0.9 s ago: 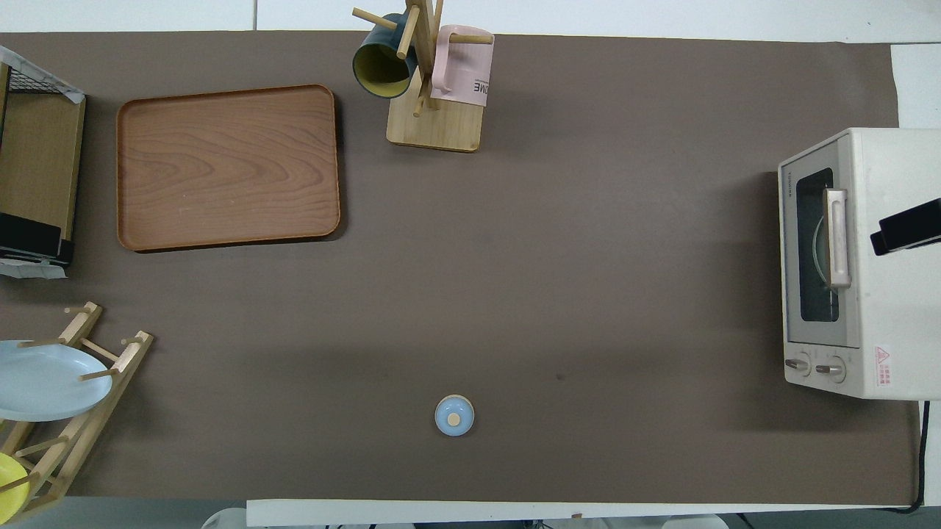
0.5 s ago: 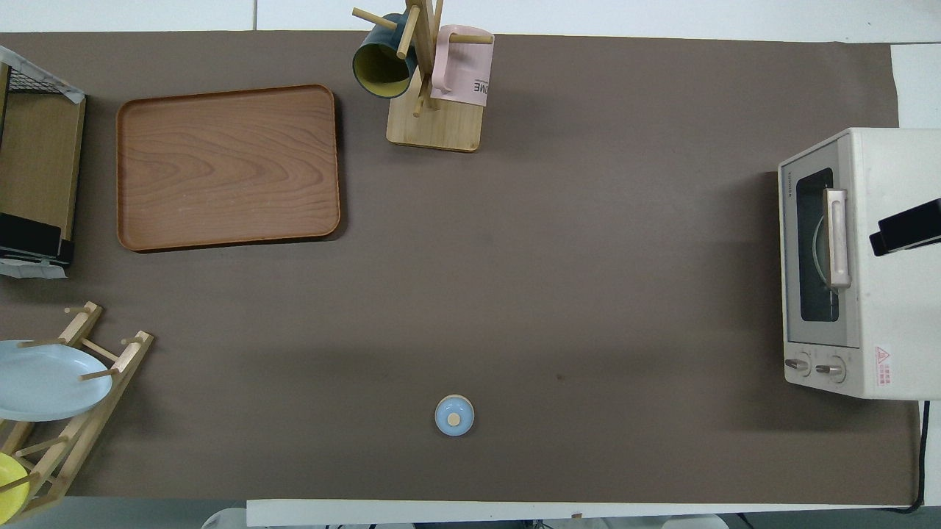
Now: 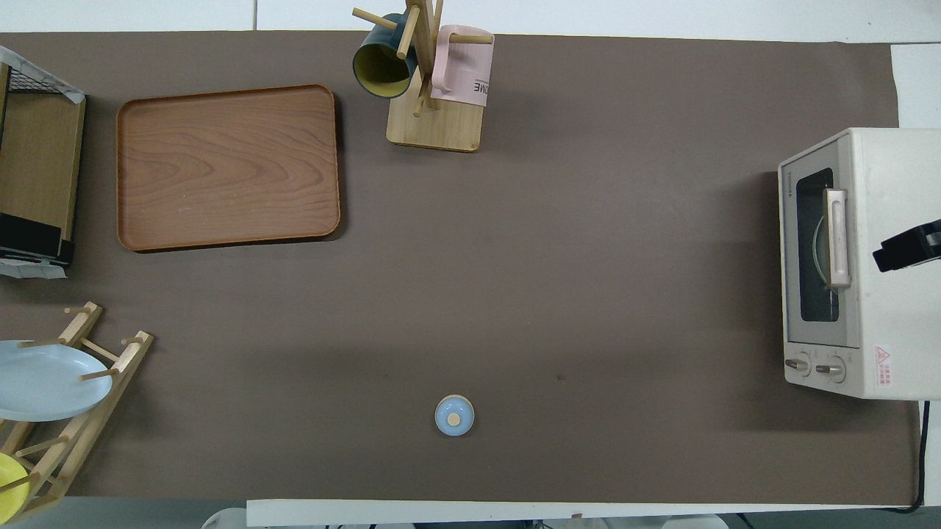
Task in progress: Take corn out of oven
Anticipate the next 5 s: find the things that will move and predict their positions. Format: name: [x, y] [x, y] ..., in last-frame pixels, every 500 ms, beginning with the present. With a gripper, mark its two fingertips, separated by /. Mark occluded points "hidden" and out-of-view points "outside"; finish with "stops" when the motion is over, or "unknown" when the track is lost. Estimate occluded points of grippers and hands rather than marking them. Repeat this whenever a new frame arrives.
toaster oven door: [818, 244] [818, 244] [818, 244] [818, 244] [806, 244] [754, 248] [738, 253] stops
pale green plate: [868, 250] [868, 250] [868, 250] [868, 250] hidden [834, 250] [813, 250] [813, 250] [813, 250] [813, 250] hidden
yellow corn cob: hidden hidden hidden hidden hidden [850, 248] [829, 248] [829, 248] hidden hidden hidden
robot's right gripper: outside/[883, 260] [864, 228]/[862, 229] [835, 240]/[835, 240] [843, 242]/[842, 242] [833, 242]/[833, 243] [709, 223]/[709, 223] [675, 216]/[674, 217] [703, 209]/[670, 216] [775, 232]/[739, 235] [770, 239]/[740, 243] [748, 243]/[746, 243]

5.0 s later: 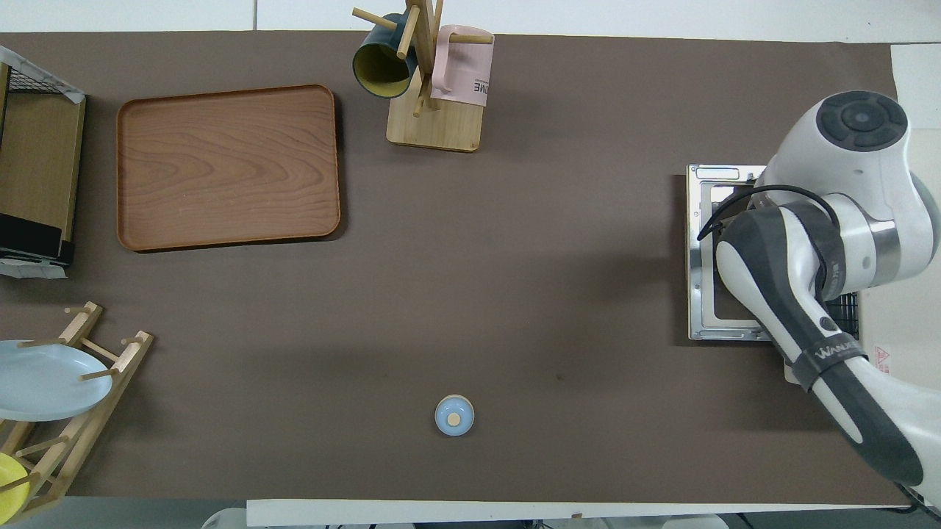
toaster oven door: [738, 253] [738, 253] [738, 253] [738, 253] [738, 253] [738, 253] [738, 253] [758, 249] [798, 245] [818, 244] [818, 244]
pale green plate: hidden hidden [447, 267] hidden [447, 267] [447, 267] [447, 267] [445, 260] [440, 244] [437, 235] [437, 235]
yellow corn cob: hidden hidden [450, 266] hidden [450, 266] [450, 266] [450, 266] [444, 259] [357, 217] [266, 178] [253, 173]
robot's left gripper: [53, 252]/outside [53, 252]/outside [53, 252]/outside [53, 253]/outside [139, 265]/[57, 271] [397, 271]/[338, 279] [469, 252]/[417, 261] [474, 264]/[445, 272] [364, 210]/[333, 217] [269, 169]/[236, 171] [200, 163]/[135, 170]
robot's right gripper: [753, 243]/[751, 244] [619, 232]/[617, 232] [416, 269]/[414, 269] [406, 251]/[390, 250] [604, 205]/[559, 210] [665, 248]/[663, 249] [681, 253]/[680, 254] [703, 247]/[701, 248] [822, 237]/[818, 238] [894, 217]/[846, 233] outside/[906, 234]

